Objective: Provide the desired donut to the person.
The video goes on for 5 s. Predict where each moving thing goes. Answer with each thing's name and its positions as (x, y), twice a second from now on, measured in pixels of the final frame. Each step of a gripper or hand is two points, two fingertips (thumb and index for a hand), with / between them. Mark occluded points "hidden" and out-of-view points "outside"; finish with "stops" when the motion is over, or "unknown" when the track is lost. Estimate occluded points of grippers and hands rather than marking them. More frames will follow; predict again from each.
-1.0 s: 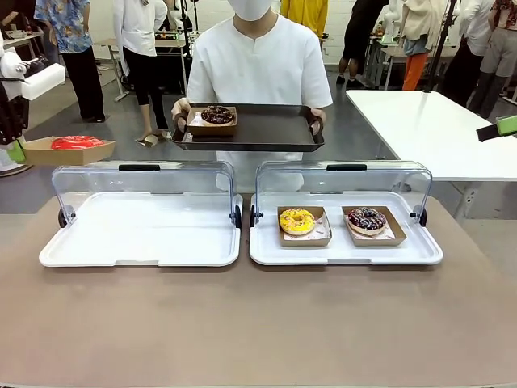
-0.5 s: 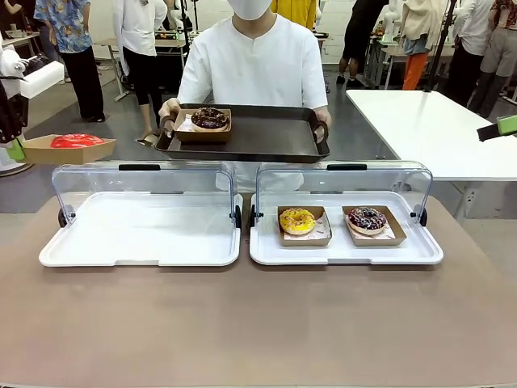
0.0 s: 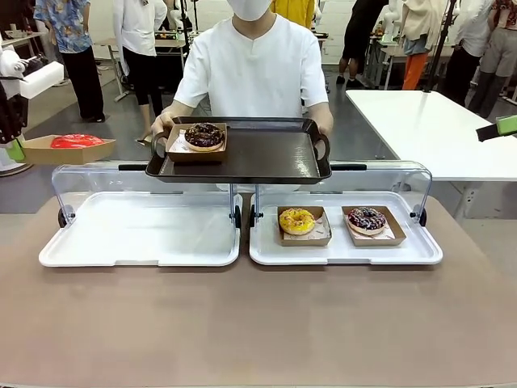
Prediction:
red glazed donut in paper box: (69, 149) (85, 126) (159, 79) (248, 111) (260, 124) (266, 137) (267, 138) (267, 139) (266, 139) (265, 140) (260, 140)
hand on the right: (319, 126)/(320, 147) (317, 127)/(316, 149) (313, 126)/(314, 148) (313, 124)/(314, 146) (313, 124)/(314, 145) (312, 123)/(313, 144) stops
robot's left gripper: (20, 157)/(20, 157) (31, 129)/(32, 128) (114, 84)/(114, 84) (220, 117)/(220, 116) (229, 133)/(229, 132) (238, 144)/(238, 144) (240, 148)/(241, 146) (238, 149)/(242, 140) (236, 148)/(244, 129) (237, 148)/(245, 126) (184, 134)/(205, 119)

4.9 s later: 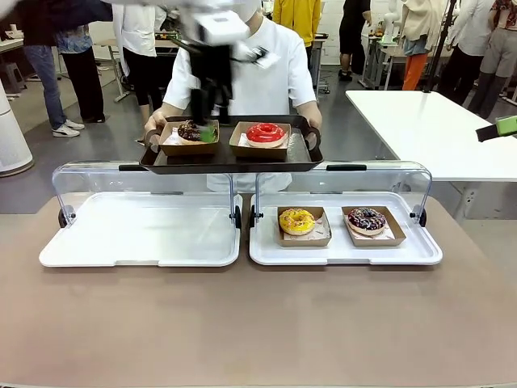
red glazed donut in paper box: (260, 140) (261, 139) (262, 135) (283, 125) (325, 117) (364, 107) (384, 107) (405, 114) (418, 121) (429, 128) (431, 131)
chocolate donut in paper box: (190, 137) (190, 137) (194, 132) (220, 125) (275, 121) (340, 116) (381, 118) (416, 128) (432, 136) (443, 143) (445, 145)
black serving tray with handles: (232, 145) (233, 144) (235, 139) (259, 131) (307, 123) (353, 115) (384, 114) (411, 123) (426, 130) (437, 137) (439, 140)
hand on the left: (165, 122)/(155, 141) (164, 122)/(156, 141) (167, 120)/(160, 138) (191, 116)/(188, 133) (245, 118)/(251, 132) (311, 116)/(327, 127) (362, 120)/(376, 128) (405, 131)/(418, 139) (425, 141)/(433, 149) (438, 147)/(444, 156) (442, 149)/(449, 157)
hand on the right: (309, 122)/(311, 143) (309, 121)/(312, 143) (309, 118)/(312, 138) (321, 111)/(326, 128) (343, 103)/(348, 114) (362, 89)/(360, 99) (367, 91)/(362, 98) (379, 102)/(374, 108) (393, 110)/(388, 116) (404, 117)/(398, 121) (407, 119)/(401, 123)
robot's left gripper: (211, 142)/(227, 125) (49, 112)/(88, 99) (10, 134)/(41, 112) (7, 146)/(37, 123) (8, 146)/(37, 122) (13, 157)/(29, 137) (15, 153)/(31, 134) (8, 166)/(30, 146) stops

